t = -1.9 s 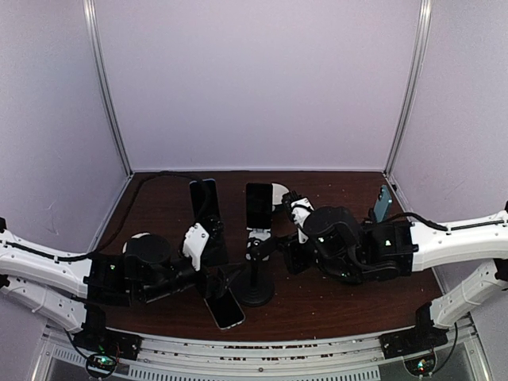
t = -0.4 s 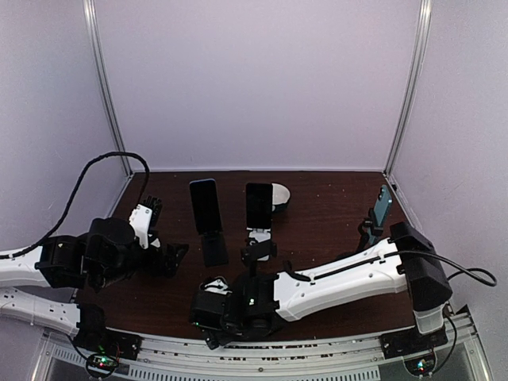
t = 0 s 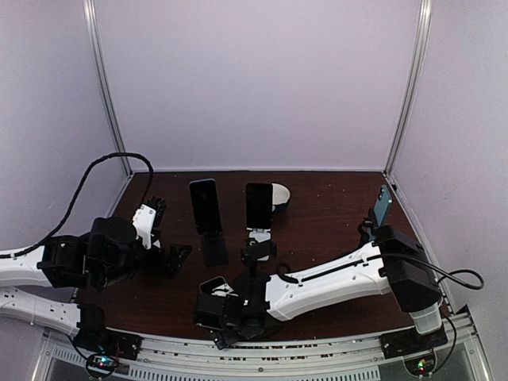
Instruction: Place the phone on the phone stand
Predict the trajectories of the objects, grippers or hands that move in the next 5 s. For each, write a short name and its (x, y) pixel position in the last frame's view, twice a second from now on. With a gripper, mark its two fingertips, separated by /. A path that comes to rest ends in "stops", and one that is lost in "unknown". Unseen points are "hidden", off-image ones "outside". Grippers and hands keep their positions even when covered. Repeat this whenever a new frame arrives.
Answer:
black phone with clear case: (221, 300) (221, 300) (221, 299) (219, 270) (219, 242) (232, 232) (252, 233) (258, 210) (261, 212) (259, 219) (256, 218)
left gripper: (192, 246)/(187, 254) (193, 245)/(187, 253) (192, 244)/(187, 253) (197, 236)/(191, 245) (204, 227)/(199, 236) (225, 219)/(224, 224) (247, 222)/(245, 227) (254, 200)/(251, 205) (256, 202)/(253, 207) (254, 208)/(252, 213) (250, 210)/(249, 215)
right gripper: (211, 306)/(233, 304) (213, 310)/(227, 308) (217, 310)/(225, 310) (216, 294)/(224, 293) (216, 278)/(224, 276) (226, 266)/(236, 268) (254, 256)/(260, 265) (266, 261)/(271, 266) (266, 253)/(270, 258) (263, 249)/(267, 255) (262, 248)/(266, 254)

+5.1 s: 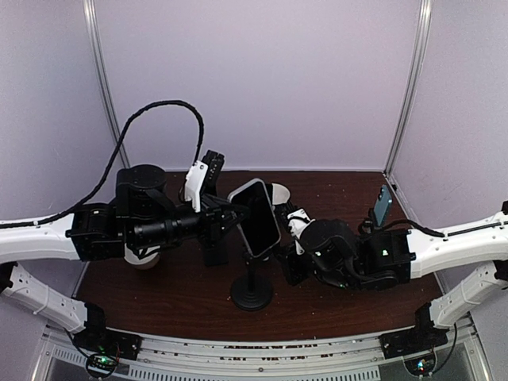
black phone with clear case: (255, 217) (258, 217) (263, 215) (261, 215) (251, 221) (251, 235) (256, 239) (256, 235) (254, 228) (251, 231) (241, 224)
left gripper: (249, 210)/(248, 215) (253, 210)/(252, 215) (258, 210)/(256, 215) (254, 214)/(251, 219) (242, 220)/(239, 226) (243, 231)/(240, 236) (245, 237)/(242, 241) (249, 239)/(243, 245) (252, 242)/(245, 248) (253, 231)/(245, 238) (244, 215)/(239, 222)
right gripper: (261, 248)/(265, 253) (263, 245)/(267, 252) (265, 241)/(268, 248) (265, 237)/(268, 243) (258, 240)/(262, 246) (271, 246)/(275, 251) (268, 251)/(276, 255) (266, 245)/(275, 249) (267, 237)/(275, 241) (272, 240)/(279, 244) (270, 248)/(276, 252)

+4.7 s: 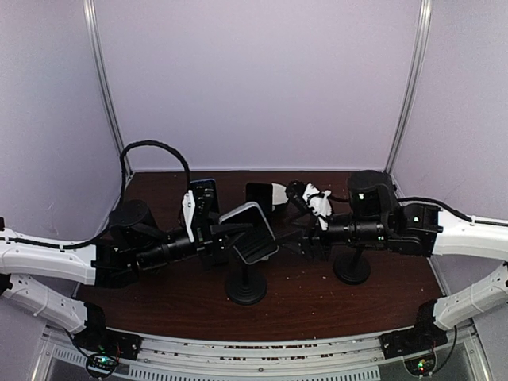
black phone with clear case: (249, 233) (237, 220) (238, 219) (240, 222) (239, 221) (244, 220) (247, 221) (246, 221) (249, 221) (253, 218) (256, 216)
left gripper: (253, 225)/(245, 233) (240, 209)/(236, 216) (240, 209)/(236, 216) (243, 211)/(239, 219) (242, 209)/(239, 216) (247, 208)/(244, 215) (250, 208)/(248, 215) (250, 208)/(247, 214) (252, 209)/(250, 215) (256, 208)/(254, 214) (259, 208)/(256, 214)
right gripper: (274, 241)/(281, 245) (266, 249)/(271, 254) (257, 243)/(262, 249) (256, 244)/(260, 249) (256, 245)/(260, 250) (255, 245)/(260, 251) (254, 246)/(259, 251) (254, 246)/(259, 252) (256, 243)/(260, 249) (259, 239)/(263, 245) (260, 235)/(264, 242)

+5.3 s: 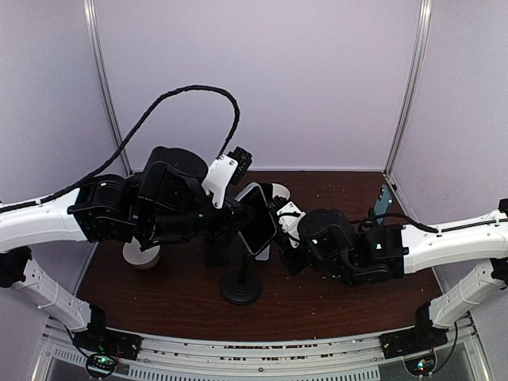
left gripper: (256, 210)/(252, 216) (253, 211)/(250, 216) (253, 211)/(250, 216) (256, 209)/(253, 215) (248, 214)/(244, 220) (245, 213)/(241, 219) (250, 208)/(247, 213) (255, 203)/(252, 210) stops

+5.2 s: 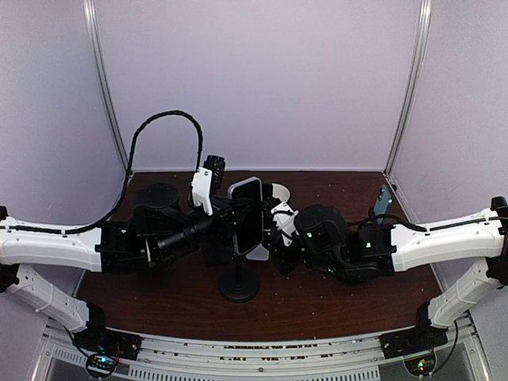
black phone with clear case: (246, 216) (245, 218) (244, 221) (243, 224) (243, 227) (244, 232) (239, 229) stops
left gripper: (254, 201)/(251, 208) (252, 204)/(249, 211) (250, 208)/(247, 215) (249, 211)/(246, 218) (249, 214)/(245, 221) (250, 218)/(246, 226) (246, 216)/(240, 224) (244, 215)/(238, 224) (241, 224)/(233, 235) (237, 235)/(228, 249) (215, 281)/(210, 289)
right gripper: (256, 239)/(261, 245) (257, 241)/(261, 247) (258, 242)/(261, 249) (257, 242)/(262, 249) (255, 243)/(262, 250) (247, 231)/(257, 236) (245, 243)/(254, 247) (238, 238)/(248, 239) (230, 244)/(241, 240) (224, 253)/(234, 244) (226, 247)/(236, 240)

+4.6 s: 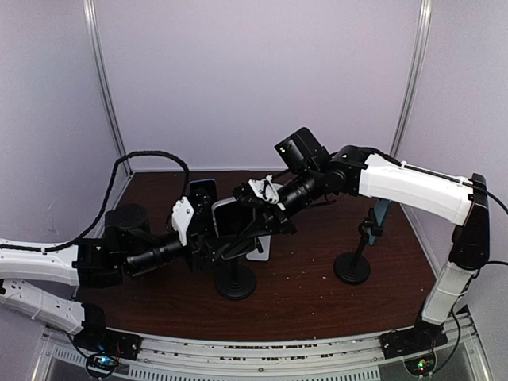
black phone with clear case: (235, 227) (237, 226) (237, 225) (237, 224) (236, 223) (235, 223) (237, 223) (239, 221) (243, 218) (250, 222) (252, 223)
left gripper: (237, 237)/(227, 251) (216, 280)/(211, 289) (230, 272)/(223, 281) (237, 262)/(229, 272) (236, 255)/(230, 264) (236, 253)/(231, 260) (237, 252)/(232, 258) (238, 251)/(233, 257) (241, 250)/(237, 256) stops
right gripper: (223, 254)/(233, 244) (226, 247)/(237, 240) (227, 245)/(238, 239) (229, 244)/(239, 238) (227, 241)/(237, 236) (226, 239)/(236, 235) (231, 238)/(241, 234) (239, 233)/(248, 232) (247, 232)/(255, 233) (252, 224)/(260, 227) (253, 219)/(261, 221)

